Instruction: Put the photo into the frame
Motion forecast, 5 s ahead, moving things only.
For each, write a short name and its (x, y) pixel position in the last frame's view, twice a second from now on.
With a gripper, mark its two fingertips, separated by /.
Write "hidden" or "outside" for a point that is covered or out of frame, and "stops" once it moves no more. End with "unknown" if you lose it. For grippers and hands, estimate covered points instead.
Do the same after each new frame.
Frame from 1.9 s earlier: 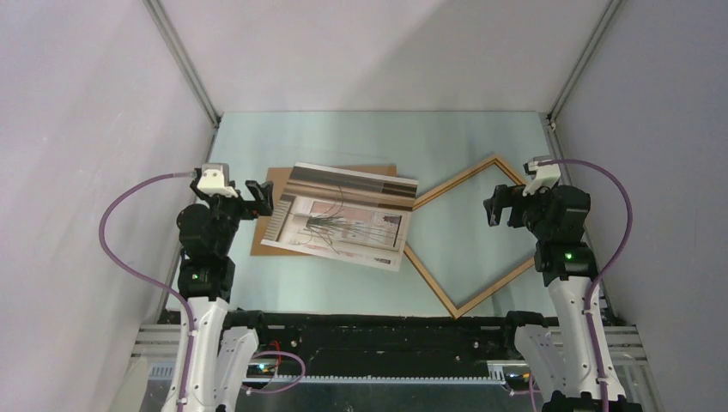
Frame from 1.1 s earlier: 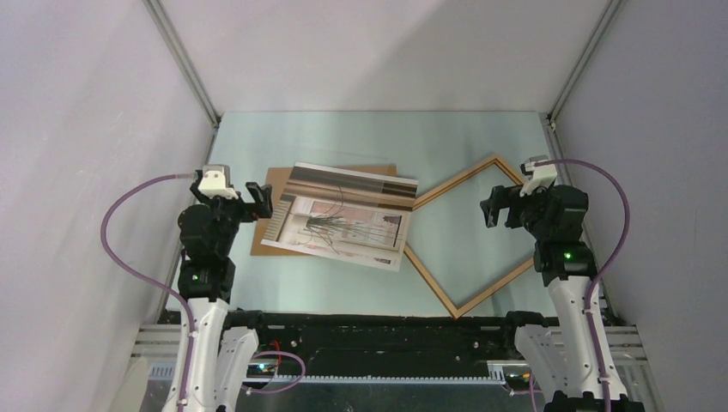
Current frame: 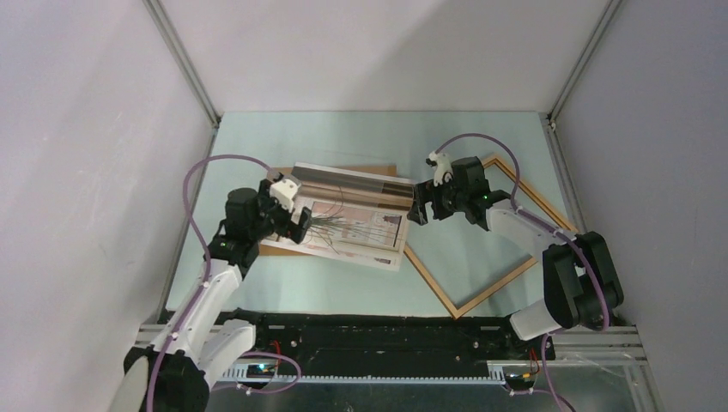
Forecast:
wooden picture frame: (479, 232) (479, 232) (479, 232) (479, 232) (479, 232) (476, 224) (473, 218) (472, 217) (472, 217) (473, 216) (480, 207)
printed plant photo: (342, 216) (342, 216) (342, 216) (342, 214) (342, 211) (339, 199) (336, 190) (333, 187) (333, 187) (333, 187) (341, 188)
brown backing board: (328, 211) (328, 211) (328, 211) (328, 209) (328, 206) (327, 195) (326, 187) (326, 186) (326, 186) (326, 186) (335, 188)
clear glazing sheet: (341, 205) (341, 205) (341, 205) (341, 203) (341, 202) (339, 192) (336, 185) (333, 182) (333, 182) (333, 182) (341, 184)
robot's left gripper: (286, 201)/(312, 220) (326, 225)/(341, 253) (328, 230)/(343, 259) (334, 237)/(345, 266) (344, 228)/(354, 256) (342, 217)/(353, 241) (326, 208)/(339, 231) (317, 205)/(331, 228) stops
robot's right gripper: (408, 216)/(430, 207) (420, 219)/(441, 206) (442, 236)/(465, 217) (439, 249)/(460, 228) (439, 249)/(460, 228) (439, 251)/(461, 230) (440, 249)/(462, 228) (428, 257)/(448, 236) (407, 260)/(423, 239) (412, 255)/(419, 247) (441, 249)/(441, 248)

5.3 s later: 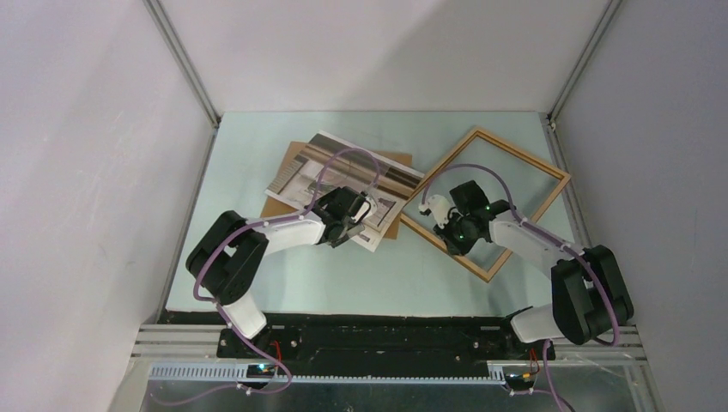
printed plant photo: (346, 189) (350, 189) (355, 188) (358, 188) (359, 188) (359, 186) (356, 185) (349, 183) (339, 178) (332, 175) (332, 175)
brown backing board: (339, 189) (343, 189) (346, 190) (349, 190) (350, 190) (351, 188) (348, 186) (342, 183) (333, 179) (326, 176) (326, 176)
clear glazing sheet: (346, 186) (350, 185) (354, 185) (357, 184) (357, 184) (358, 183) (355, 182) (349, 179) (339, 176) (332, 173) (332, 173)
robot's left gripper: (316, 208)/(331, 231) (317, 207)/(332, 230) (358, 194)/(377, 221) (385, 214)/(406, 237) (392, 220)/(416, 238) (391, 212)/(414, 231) (389, 204)/(412, 223) (383, 194)/(407, 214) (363, 204)/(386, 223) (342, 202)/(367, 219) (326, 193)/(353, 207)
robot's right gripper: (452, 251)/(452, 250) (471, 252)/(471, 251) (468, 253)/(468, 252) (467, 251)/(468, 251) (468, 251)/(468, 250) (468, 251)/(468, 250) (468, 250)/(468, 249) (468, 250)/(468, 249) (468, 251)/(469, 251) (462, 259)/(463, 258) (468, 262)/(468, 261)

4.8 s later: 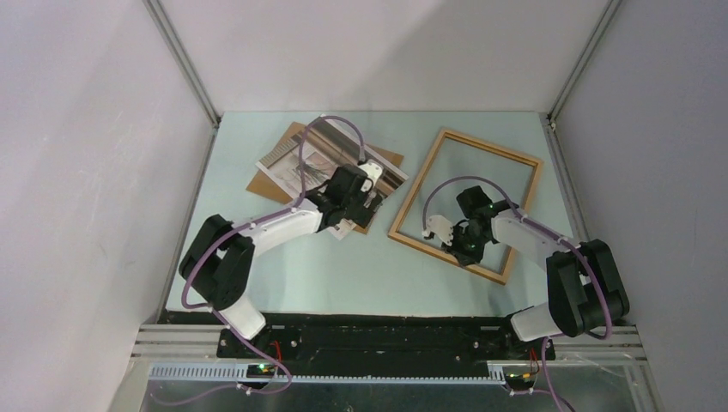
printed plant photo: (332, 175) (332, 175) (332, 175) (332, 175) (332, 175) (332, 175) (332, 175) (329, 178) (327, 180) (318, 194) (316, 201)
brown backing board: (326, 176) (326, 176) (326, 176) (326, 176) (326, 176) (326, 176) (326, 177) (325, 179) (323, 181) (313, 196) (309, 203)
clear glazing sheet: (332, 173) (332, 173) (332, 173) (332, 173) (332, 173) (332, 173) (332, 173) (330, 176) (328, 178) (321, 192) (318, 198)
robot's left gripper: (339, 197)/(365, 213) (313, 186)/(341, 197) (284, 180)/(314, 182) (288, 199)/(316, 197) (292, 188)/(320, 187) (308, 195)/(336, 197) (317, 196)/(344, 202) (318, 197)/(345, 203) (317, 200)/(344, 207) (305, 221)/(330, 234) (296, 230)/(320, 247)
robot's right gripper: (463, 263)/(463, 262) (480, 259)/(480, 258) (465, 256)/(471, 233) (414, 187)/(430, 169) (386, 146)/(404, 134) (385, 146)/(406, 138) (392, 148)/(413, 147) (385, 154)/(404, 156) (384, 157)/(400, 159) (378, 194)/(393, 193) (378, 228)/(394, 225)

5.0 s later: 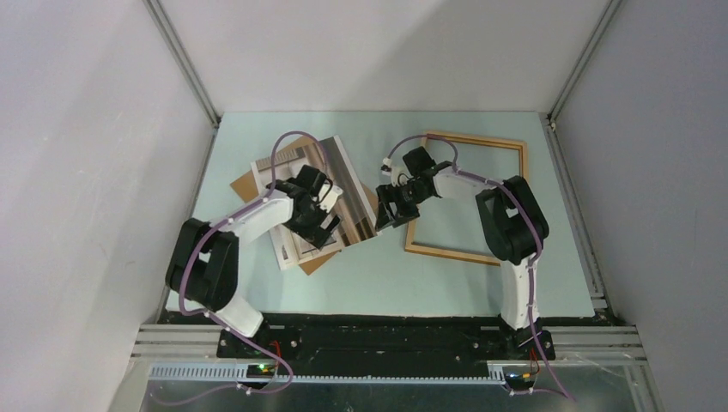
clear glazing sheet: (318, 198) (318, 198) (318, 198) (318, 198) (318, 198) (318, 198) (318, 198) (321, 196) (337, 182) (348, 181) (358, 182)
robot's left gripper: (296, 231)/(320, 247) (292, 214)/(318, 225) (297, 218)/(324, 224) (300, 218)/(327, 223) (300, 221)/(327, 226) (301, 220)/(327, 226) (301, 220)/(328, 226) (303, 219)/(329, 225) (293, 198)/(320, 202) (287, 180)/(314, 183) (285, 134)/(313, 155)
robot's right gripper: (377, 228)/(393, 225) (382, 185)/(401, 180) (380, 184)/(398, 184) (372, 186)/(386, 190) (374, 188)/(382, 195) (372, 182)/(378, 189) (361, 192)/(365, 196) (363, 198)/(363, 198) (383, 178)/(383, 178) (396, 176)/(396, 176) (407, 175)/(407, 175)

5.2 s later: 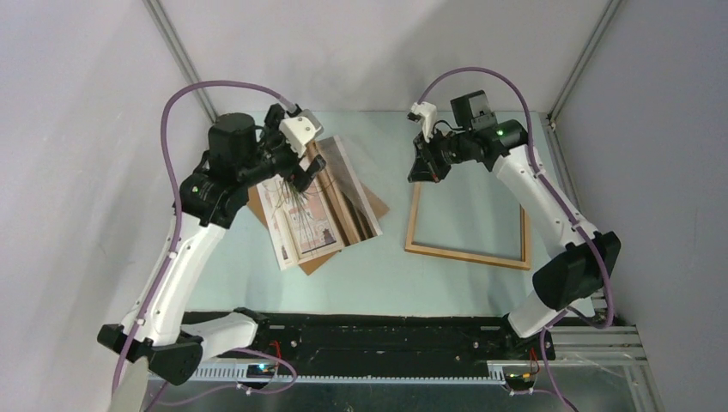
wooden picture frame: (471, 198) (471, 198) (471, 198) (471, 198) (471, 198) (471, 198) (471, 198) (471, 198) (471, 198) (469, 201) (459, 211)
clear glazing sheet: (362, 183) (368, 194) (371, 198) (372, 200) (372, 200) (368, 198) (350, 183) (322, 158) (321, 139) (325, 129) (340, 122)
robot's left gripper: (298, 131)/(324, 162) (326, 132)/(341, 173) (349, 156)/(354, 195) (356, 176)/(358, 202) (357, 186)/(357, 194) (356, 194)/(356, 194) (346, 179)/(346, 179) (307, 133)/(307, 133) (300, 127)/(300, 127) (302, 128)/(302, 128) (311, 113)/(311, 113)
robot's right gripper: (409, 178)/(409, 178) (417, 189)/(417, 189) (420, 196)/(420, 196) (421, 195)/(421, 195) (421, 195)/(421, 195) (421, 196)/(422, 192) (431, 199)/(452, 167) (435, 233)/(452, 207) (428, 259)/(439, 236) (427, 260)/(430, 250) (413, 268)/(413, 263)

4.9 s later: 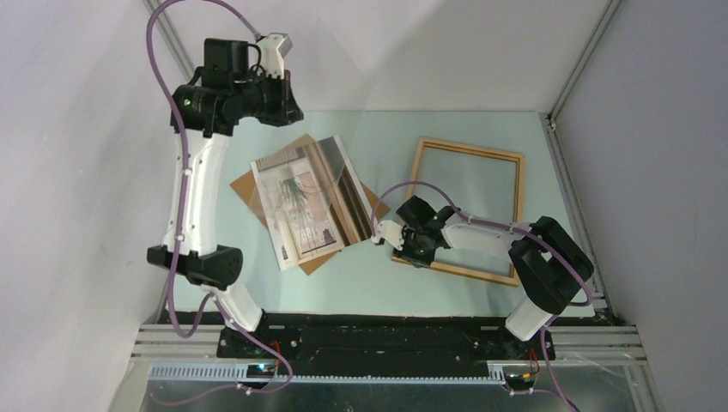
wooden picture frame: (463, 209) (449, 214) stops
clear glazing sheet: (332, 123) (360, 120) (373, 120) (395, 144) (418, 169) (440, 194) (443, 202) (446, 208) (446, 211) stops
robot's left gripper: (303, 115)/(303, 115) (331, 109)/(331, 109) (339, 104)/(339, 104) (352, 108)/(352, 108) (393, 136)/(393, 136) (421, 153)/(421, 153) (427, 162)/(427, 162) (429, 171)/(429, 171) (428, 174)/(428, 174) (425, 183)/(425, 183) (422, 187)/(422, 187)
robot's right gripper: (416, 265)/(417, 260) (403, 275)/(404, 270) (401, 279)/(408, 251) (444, 218)/(467, 202) (490, 195)/(517, 196) (500, 194)/(526, 200) (504, 193)/(528, 200) (504, 193)/(527, 200) (504, 196)/(527, 204) (500, 205)/(522, 214) (495, 214)/(513, 224)

